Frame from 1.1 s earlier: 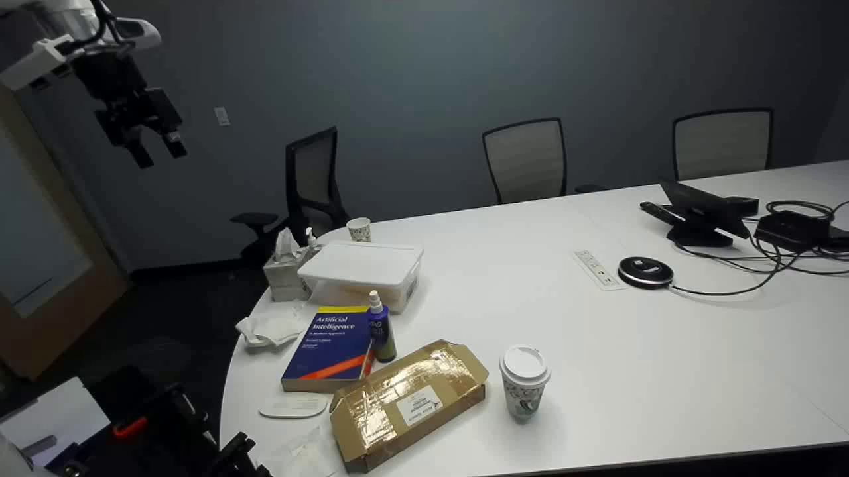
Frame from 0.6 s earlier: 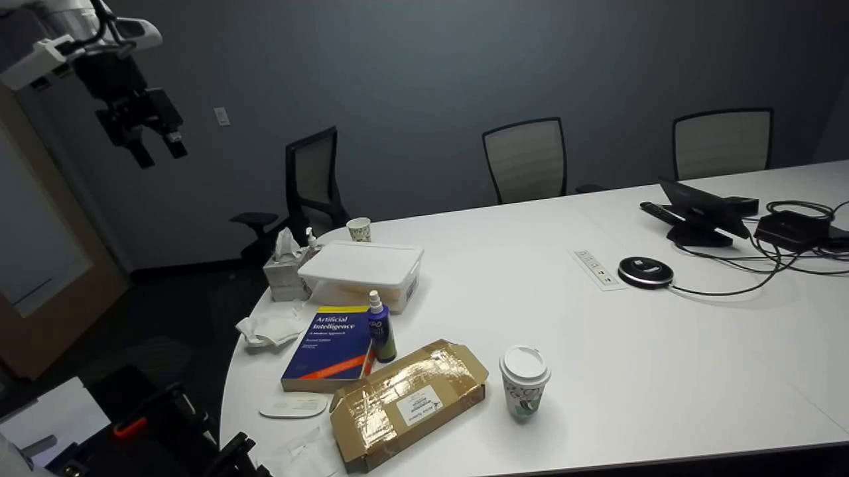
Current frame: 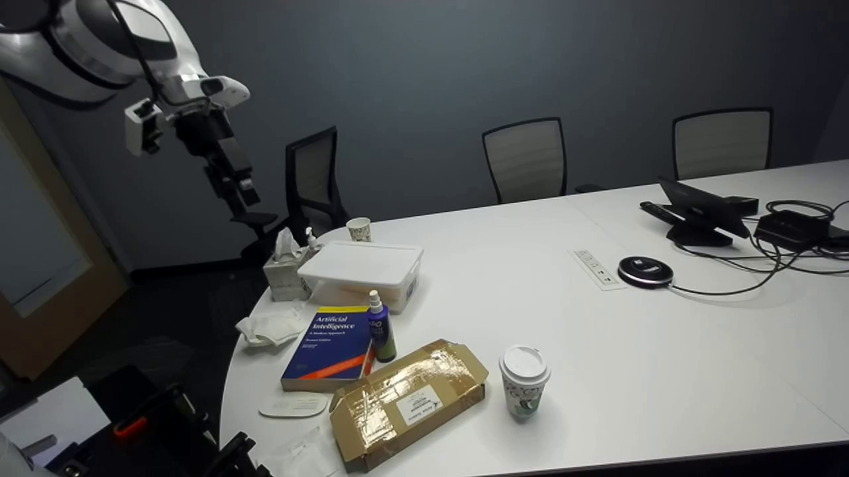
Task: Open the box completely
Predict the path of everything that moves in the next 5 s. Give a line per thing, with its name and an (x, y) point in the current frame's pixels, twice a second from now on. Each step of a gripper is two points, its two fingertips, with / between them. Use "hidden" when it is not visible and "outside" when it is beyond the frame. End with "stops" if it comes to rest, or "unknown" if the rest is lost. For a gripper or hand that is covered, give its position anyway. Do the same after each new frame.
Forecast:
brown cardboard box: (409, 404) (409, 404) (409, 404) (409, 404) (409, 404) (409, 404) (410, 403) (410, 396) (410, 386) (410, 376) (410, 375)
gripper: (253, 202)/(240, 213) (287, 285)/(286, 289) (315, 343)/(314, 341) (345, 370)/(343, 366) (346, 376)/(342, 373) (357, 387)/(351, 384) (356, 395)/(352, 393) (362, 383)/(361, 383) (368, 354)/(367, 354) (361, 347)/(361, 347) (358, 356)/(358, 355)

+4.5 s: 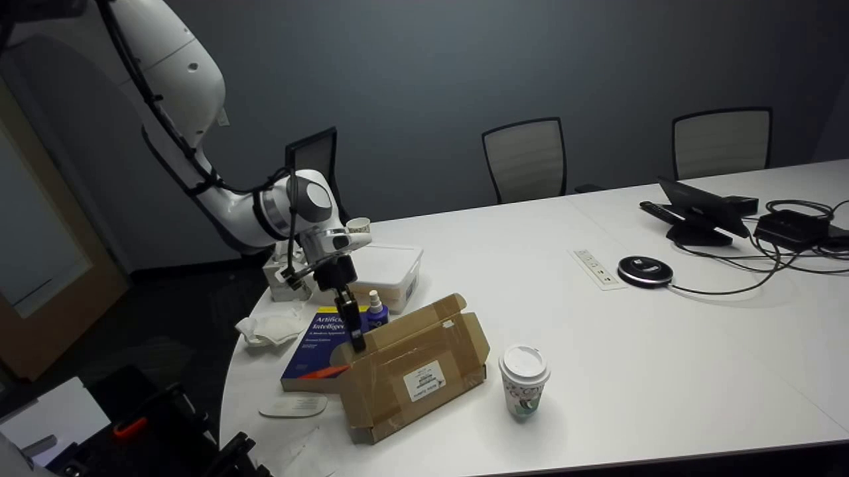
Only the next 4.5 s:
brown cardboard box: (410, 375) (410, 375) (410, 375) (407, 371) (406, 372) (400, 372) (392, 371) (385, 384) (383, 401) (383, 401)
gripper: (360, 348)/(360, 348) (358, 356)/(357, 355) (355, 353)/(355, 352) (355, 347)/(354, 346) (354, 349)/(354, 348) (352, 350)/(351, 349) (345, 341)/(344, 341) (342, 350)/(339, 350) (348, 345)/(335, 348) (337, 309)/(320, 307)

